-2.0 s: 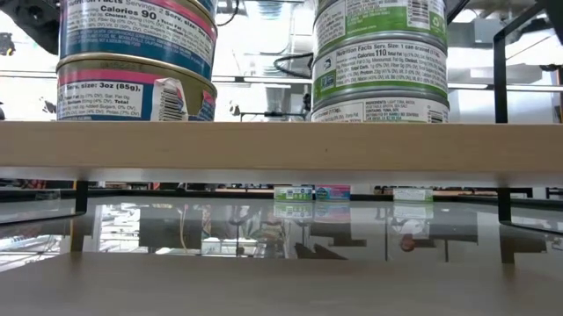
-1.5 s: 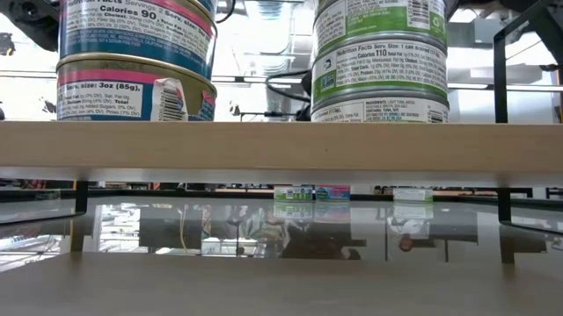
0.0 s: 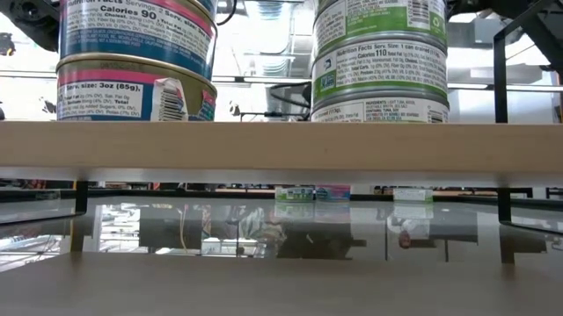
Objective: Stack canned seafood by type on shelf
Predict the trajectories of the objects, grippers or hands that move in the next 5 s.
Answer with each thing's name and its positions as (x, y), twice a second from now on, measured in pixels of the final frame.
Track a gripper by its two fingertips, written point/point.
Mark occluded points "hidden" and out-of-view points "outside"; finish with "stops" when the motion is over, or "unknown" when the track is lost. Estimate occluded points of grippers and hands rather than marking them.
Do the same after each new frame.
green and white tuna can: (295, 190) (304, 192) (331, 193) (331, 193) (330, 193) (329, 193) (332, 193) (338, 186) (335, 181) stops
right gripper: (283, 176)/(306, 176) (293, 182)/(318, 182) (342, 156)/(359, 156) (341, 154)/(360, 153) (345, 176)/(359, 175) (351, 180)/(362, 181) (350, 180)/(362, 181) (373, 196)/(381, 197) (380, 174)/(394, 174) (351, 155)/(375, 153) (323, 172)/(352, 167)

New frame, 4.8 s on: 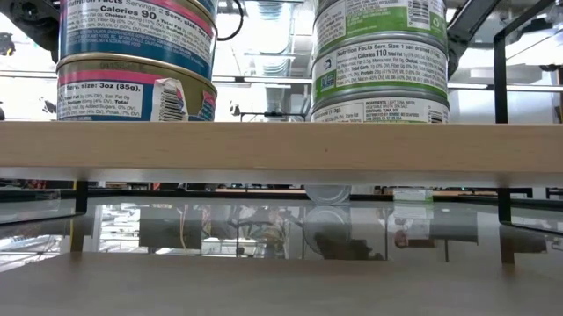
right gripper: (317, 174)/(346, 167) (332, 169)/(362, 167) (356, 114)/(396, 114) (356, 97)/(397, 97) (356, 80)/(399, 80) (356, 63)/(400, 63) (356, 51)/(400, 51) (358, 46)/(402, 46) (361, 44)/(405, 44) (361, 44)/(412, 44) (361, 47)/(417, 47)

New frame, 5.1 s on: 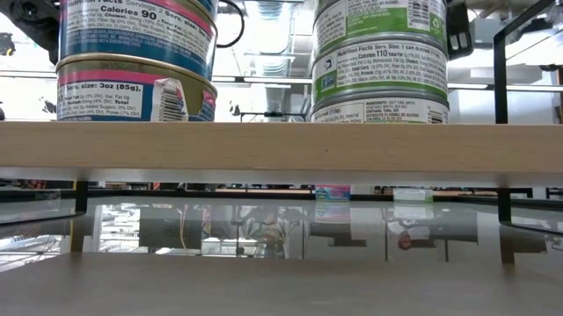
green and white tuna can: (413, 192) (413, 192) (413, 192) (413, 192) (400, 190) (378, 185) (357, 181) (359, 181) (360, 181) hidden hidden
right gripper: (361, 48)/(418, 48) (383, 98)/(421, 98) (407, 149)/(428, 150) (410, 173)/(429, 175) (395, 167)/(418, 169) (378, 154)/(403, 155) (361, 140)/(387, 140) (353, 153)/(382, 152) (345, 166)/(377, 163) (348, 136)/(384, 134) (355, 96)/(394, 96)

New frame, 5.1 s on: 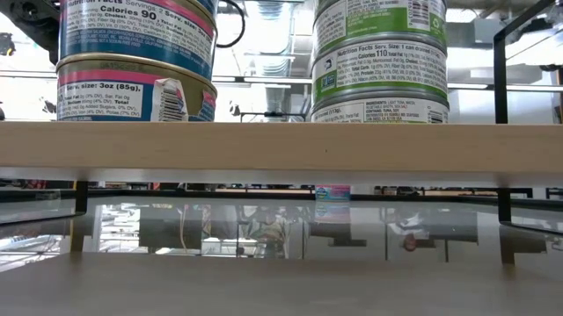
right gripper: (356, 88)/(396, 88) (356, 62)/(400, 62) (356, 47)/(400, 47) (356, 39)/(400, 39) (356, 38)/(400, 38) (356, 36)/(400, 36) (355, 35)/(401, 35) (352, 40)/(405, 40) (350, 65)/(399, 65) (347, 107)/(384, 106) (343, 148)/(369, 148)

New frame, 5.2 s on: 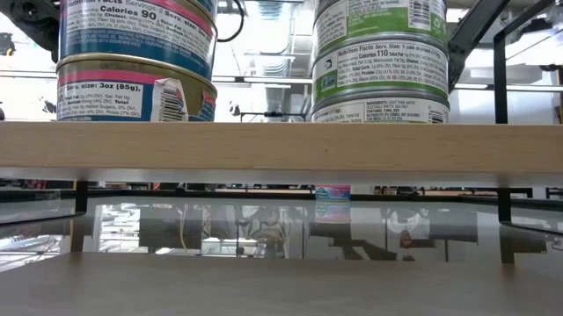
blue and pink salmon can: (333, 190) (340, 191) (348, 191) (359, 189) (373, 186) (386, 182) (388, 182) (388, 183) (389, 183) (389, 183) hidden
right gripper: (341, 165)/(363, 164) (346, 169)/(366, 169) (350, 174)/(368, 173) (359, 177)/(378, 177) (372, 180)/(392, 180) (385, 183)/(405, 184) (390, 156)/(411, 157) (391, 143)/(414, 142) (390, 161)/(415, 158) (385, 156)/(413, 153) (374, 117)/(407, 116)

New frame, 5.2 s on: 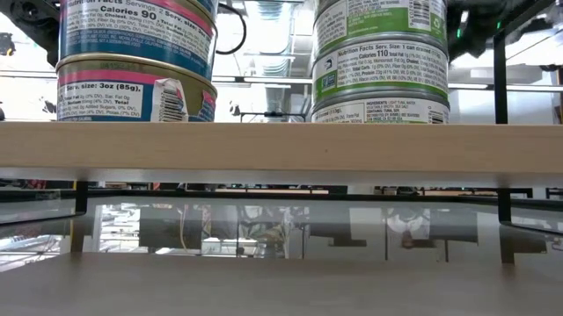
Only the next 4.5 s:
right gripper: (369, 101)/(405, 101) (360, 77)/(397, 77) (352, 57)/(391, 57) outside outside outside outside outside outside outside

